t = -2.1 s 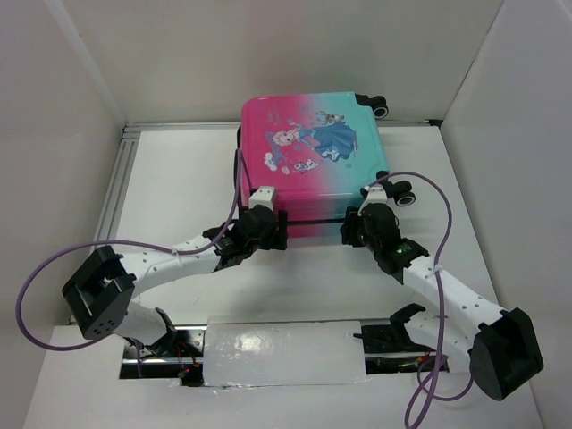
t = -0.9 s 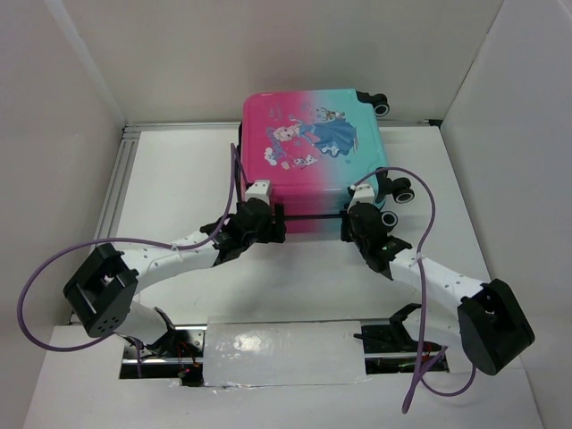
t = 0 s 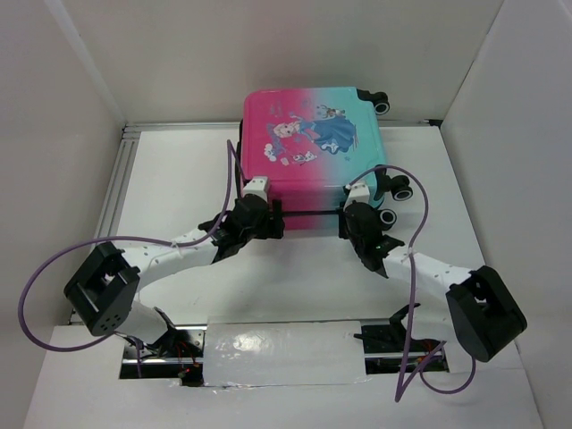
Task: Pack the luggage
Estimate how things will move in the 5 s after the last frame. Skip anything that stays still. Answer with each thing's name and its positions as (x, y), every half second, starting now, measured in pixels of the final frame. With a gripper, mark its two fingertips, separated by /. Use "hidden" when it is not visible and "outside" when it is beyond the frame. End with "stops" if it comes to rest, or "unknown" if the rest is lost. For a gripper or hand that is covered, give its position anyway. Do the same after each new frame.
pink and teal suitcase: (316, 158) (316, 157) (316, 156) (315, 156) (315, 156) (313, 156) (309, 158) (307, 160) (304, 156) (300, 150) (293, 143)
robot's left gripper: (260, 221)/(284, 223) (261, 219)/(282, 220) (262, 217)/(273, 217) (269, 215)/(271, 215) (269, 214)/(269, 214) (244, 211)/(244, 211) (236, 215)/(236, 215) (231, 216)/(231, 216) (229, 211)/(229, 211) (230, 202)/(230, 202) (222, 191)/(222, 191)
robot's right gripper: (343, 217)/(344, 217) (342, 216)/(342, 216) (340, 217)/(340, 217) (340, 217)/(340, 217) (342, 217)/(342, 217) (356, 218)/(356, 218) (365, 220)/(365, 220) (370, 218)/(370, 218) (373, 210)/(373, 210) (373, 190)/(373, 190) (366, 180)/(366, 180)

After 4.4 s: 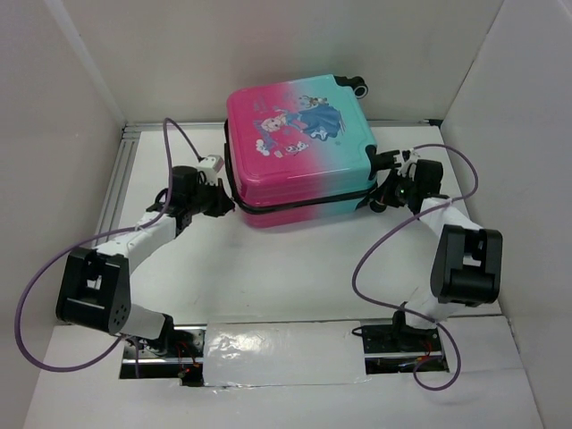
pink and teal suitcase: (301, 151) (293, 144) (292, 141) (292, 141) (291, 141) (287, 140) (284, 138) (297, 148) (312, 161) (324, 172) (322, 172)
robot's left gripper: (231, 203)/(231, 203) (223, 194)/(223, 194) (220, 184)/(220, 184) (217, 170)/(217, 170) (215, 155)/(215, 155) (211, 137)/(211, 137) (210, 127)/(210, 127) (222, 153)/(222, 153) (263, 207)/(263, 207) (248, 199)/(248, 199) (234, 194)/(234, 194)
robot's right gripper: (374, 195)/(374, 195) (366, 181)/(366, 181) (365, 178)/(365, 178) (364, 169)/(364, 169) (356, 157)/(356, 157) (342, 123)/(342, 123) (336, 117)/(342, 117) (366, 105)/(389, 113) (350, 61)/(379, 58) (236, 135)/(254, 117) (223, 144)/(240, 123)

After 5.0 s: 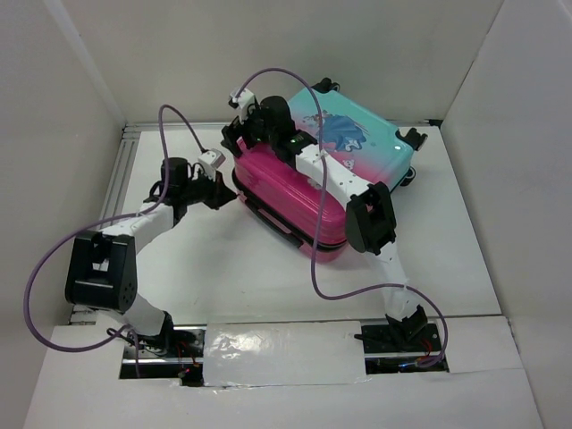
robot's left gripper: (234, 194)/(234, 194) (228, 183)/(228, 183) (228, 183)/(228, 183) (229, 183)/(229, 183) (229, 184)/(229, 184) (229, 184)/(229, 184) (230, 184)/(230, 184) (230, 183)/(230, 183) (226, 190)/(226, 190) (229, 203)/(231, 205) (242, 199)/(250, 210)
robot's right gripper: (223, 144)/(240, 123) (223, 145)/(237, 125) (231, 159)/(248, 139) (233, 227)/(249, 210) (239, 230)/(256, 217) (238, 218)/(254, 206) (243, 217)/(256, 207) (253, 209)/(254, 208) (270, 220)/(272, 219) (277, 224)/(278, 223) (280, 226)/(282, 225)

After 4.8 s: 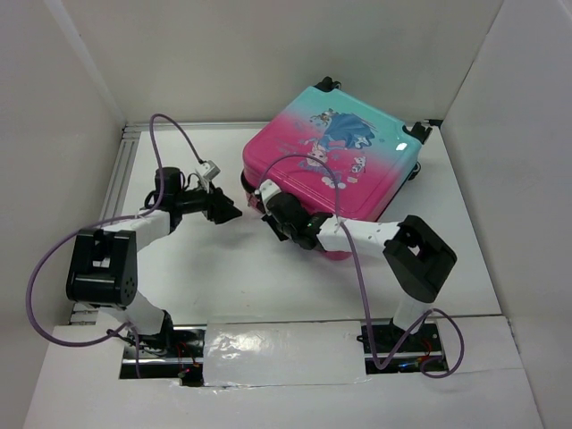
pink and teal suitcase: (332, 169) (333, 169) (334, 170) (334, 171) (332, 173) (331, 173) (331, 173) (330, 177) (330, 181) stops
robot's left gripper: (234, 203)/(242, 212) (254, 198)/(261, 207) (261, 203)/(261, 203) (245, 196)/(246, 197) (239, 185)/(240, 186) (243, 172)/(244, 173) (246, 168)/(247, 169) (209, 131)/(226, 140) (206, 124)/(226, 129) (224, 139)/(245, 143) (233, 145)/(252, 150)
robot's right gripper: (279, 225)/(280, 224) (281, 226)/(282, 224) (283, 226)/(284, 225) (284, 228)/(286, 227) (282, 238)/(283, 237) (279, 239)/(280, 238) (277, 237)/(279, 236) (278, 244)/(280, 243) (243, 231)/(267, 209) (368, 131)/(400, 143) (422, 179)/(443, 196)

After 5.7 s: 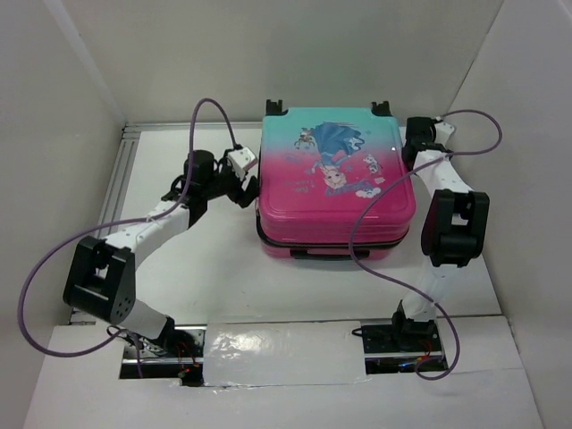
pink and teal suitcase: (335, 182) (319, 191) (303, 201) (302, 198) (303, 195) (303, 195) (303, 184) (305, 153) (306, 149) stops
robot's left gripper: (251, 174)/(266, 192) (315, 253)/(316, 278) (345, 275)/(339, 300) (300, 207)/(307, 237) (184, 174)/(208, 177) (202, 219)/(214, 221) (218, 208)/(227, 217) (217, 200)/(224, 208) (230, 177)/(237, 185) (237, 169)/(241, 177) (244, 174)/(244, 174)
robot's right gripper: (408, 166)/(430, 178) (336, 110)/(359, 113) (273, 117)/(293, 111) (306, 69)/(331, 65) (287, 179)/(307, 161) (263, 273)/(273, 248) (252, 264)/(270, 240) (283, 210)/(307, 197) (312, 193)/(339, 184) (315, 194)/(341, 187) (316, 195)/(341, 188)

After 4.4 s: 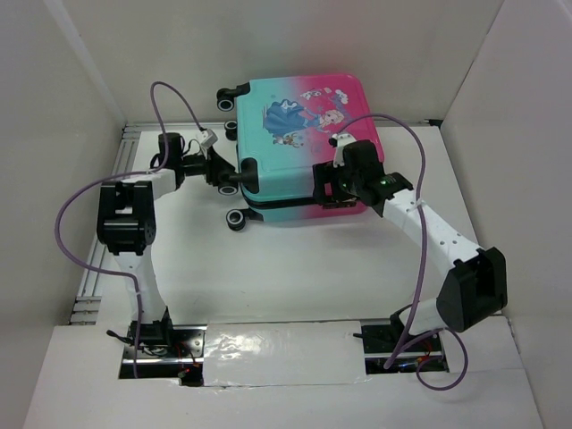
robot's left gripper: (235, 168)/(240, 177) (244, 174)/(244, 175) (244, 178)/(244, 178) (241, 176)/(246, 187) (239, 168)/(243, 180) (243, 171)/(245, 181) (247, 178)/(247, 178) (240, 186)/(240, 186) (242, 202)/(242, 202) (253, 218)/(253, 218) (264, 225)/(264, 225)
robot's right gripper: (315, 194)/(341, 187) (316, 195)/(341, 188) (316, 195)/(341, 189) (315, 196)/(340, 189) (313, 197)/(338, 190) (313, 198)/(338, 191) (311, 198)/(336, 191) (265, 201)/(284, 189) (235, 204)/(245, 197) (229, 200)/(232, 198) (217, 192)/(222, 189)

